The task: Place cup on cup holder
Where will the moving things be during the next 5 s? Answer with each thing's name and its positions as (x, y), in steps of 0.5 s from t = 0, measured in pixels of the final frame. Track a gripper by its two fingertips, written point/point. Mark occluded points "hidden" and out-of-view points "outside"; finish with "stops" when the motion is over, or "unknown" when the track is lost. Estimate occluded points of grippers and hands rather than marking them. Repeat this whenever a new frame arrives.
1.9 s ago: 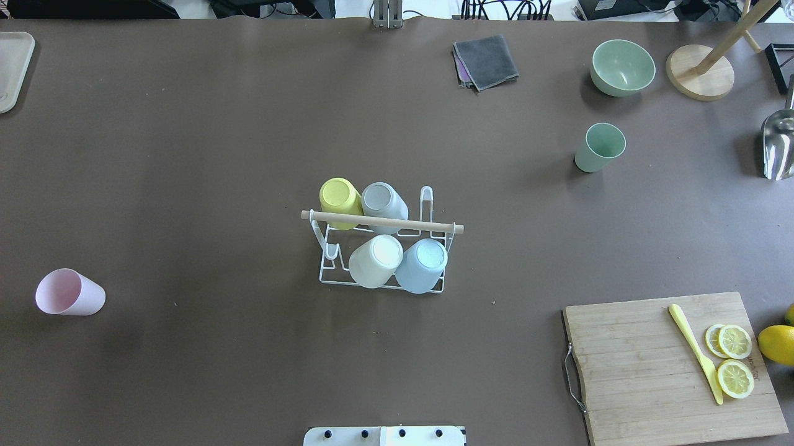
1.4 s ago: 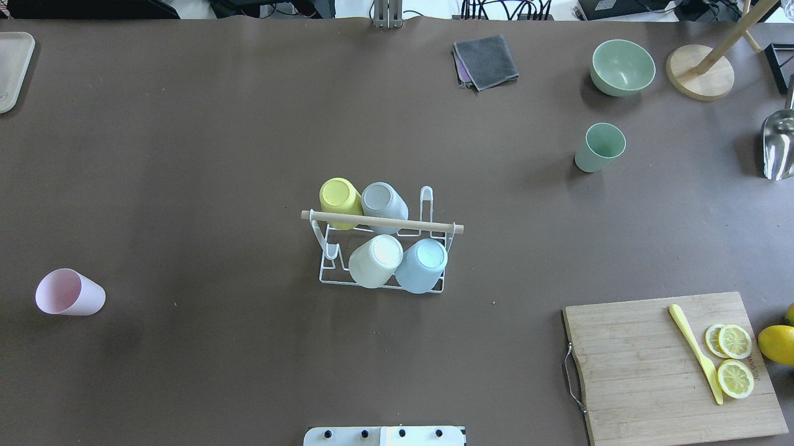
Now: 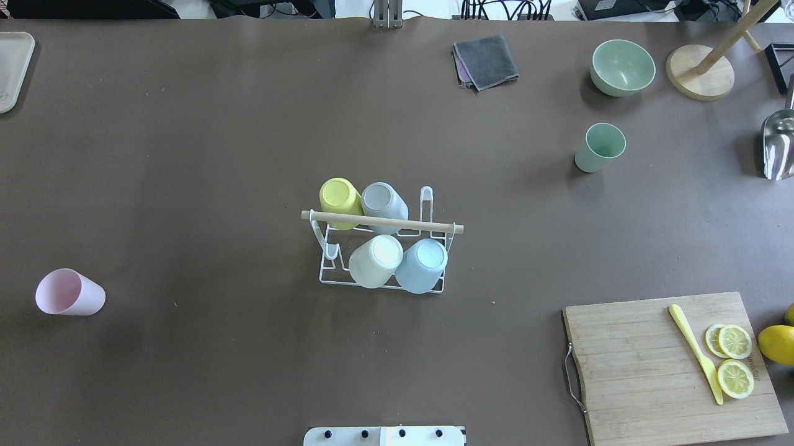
robot's left gripper: outside outside outside outside outside outside outside outside outside/(7, 185) (11, 175)/(55, 202) (72, 224)/(114, 246)
robot's right gripper: outside outside outside outside outside outside outside (765, 152)/outside (687, 156)/(737, 153) (648, 127)/(697, 118) (623, 106)/(668, 91)

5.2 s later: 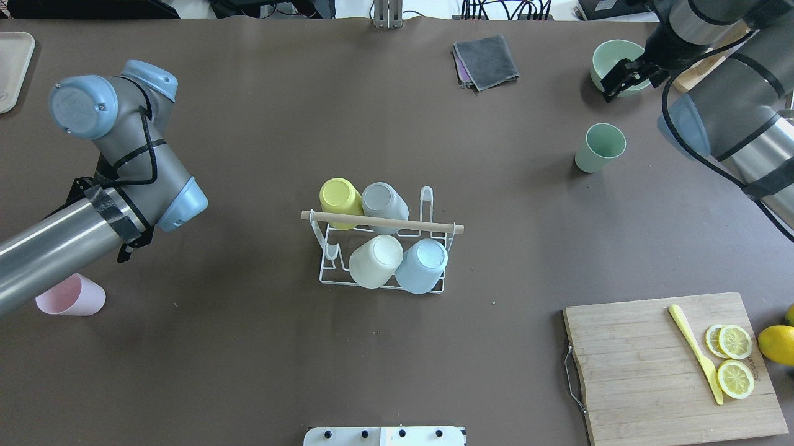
pink cup: (71, 292) (71, 292) (71, 292) (69, 294) (68, 296) (65, 298) (62, 292) (58, 285) (71, 272) (115, 245) (152, 217)
robot's left gripper: (79, 233)/(120, 257) (68, 240)/(102, 268) (59, 256)/(94, 283) (47, 270)/(82, 295) (40, 279)/(74, 302) (38, 289)/(72, 312) (34, 294)/(64, 315) (28, 281)/(50, 300) (61, 258)/(78, 283) (117, 229)/(130, 256) (164, 200)/(178, 228)
robot's right gripper: (608, 98)/(652, 84) (578, 91)/(618, 81) (564, 110)/(599, 96) (570, 126)/(602, 109) (574, 133)/(606, 112) (574, 141)/(603, 118) (571, 147)/(600, 123) (576, 151)/(604, 126) (578, 157)/(606, 132) (578, 162)/(607, 137) (577, 168)/(606, 144)

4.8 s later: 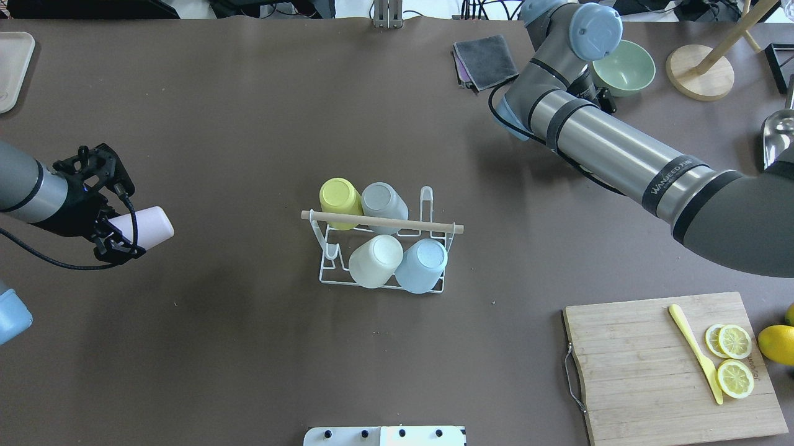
pink cup: (140, 230) (168, 200) (208, 188) (260, 207) (290, 220) (315, 226) (329, 235) (333, 248) (334, 256) (333, 261) (331, 266)
green cup: hidden hidden hidden hidden hidden hidden hidden (481, 94) (477, 92) (470, 90) (463, 87)
robot's left gripper: (149, 212)/(163, 240) (179, 176)/(195, 207) (222, 188)/(244, 219) (260, 200)/(289, 227) (298, 216)/(328, 241) (315, 219)/(345, 243) (319, 221)/(348, 245) (310, 223)/(349, 256) (305, 224)/(346, 255) (258, 228)/(298, 258) (212, 240)/(249, 267)
robot's right gripper: (578, 166)/(606, 141) (579, 169)/(608, 145) (582, 169)/(610, 144) (586, 150)/(608, 132) (564, 120)/(587, 102) (546, 103)/(570, 83) (524, 93)/(550, 73) (472, 97)/(498, 79) (429, 94)/(454, 75) (427, 79)/(449, 57) (442, 78)/(462, 58)

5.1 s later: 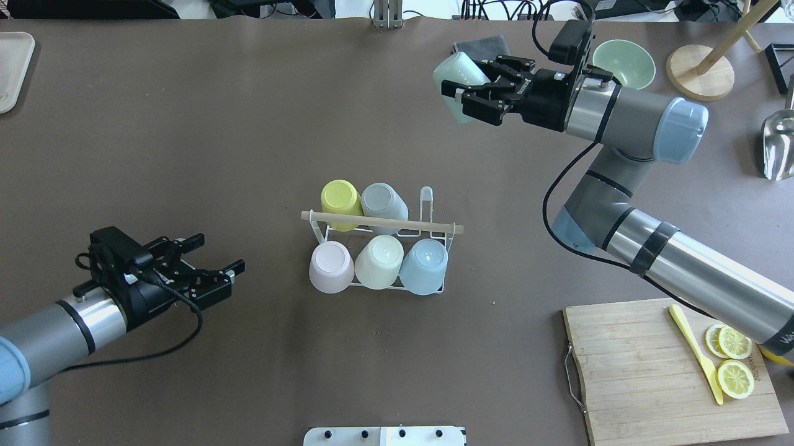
green cup: (463, 87) (438, 106) (415, 144) (412, 159) (413, 166) (411, 173) (412, 176) (414, 178) (417, 185) (422, 194) (426, 203)
robot's left gripper: (208, 237)/(245, 262) (136, 209)/(175, 223) (33, 210)/(77, 205) outside outside outside outside outside outside outside outside
robot's right gripper: (442, 82)/(460, 62) (417, 104)/(432, 84) (394, 144)/(405, 122) (396, 162)/(404, 139) (394, 168)/(402, 145) (394, 177)/(402, 153) (397, 177)/(405, 154) (396, 179)/(404, 156) (403, 182)/(411, 159) (408, 184)/(415, 160) (417, 174)/(427, 141)

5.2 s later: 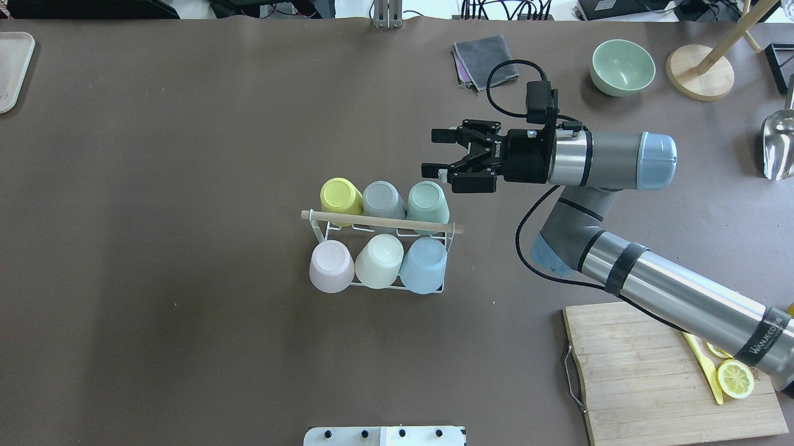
robot's right gripper: (422, 166)/(431, 134) (454, 92)/(475, 70) (480, 50)/(514, 41) (525, 69)/(566, 65) (600, 98)/(651, 80) (718, 131)/(771, 111) outside outside outside stops

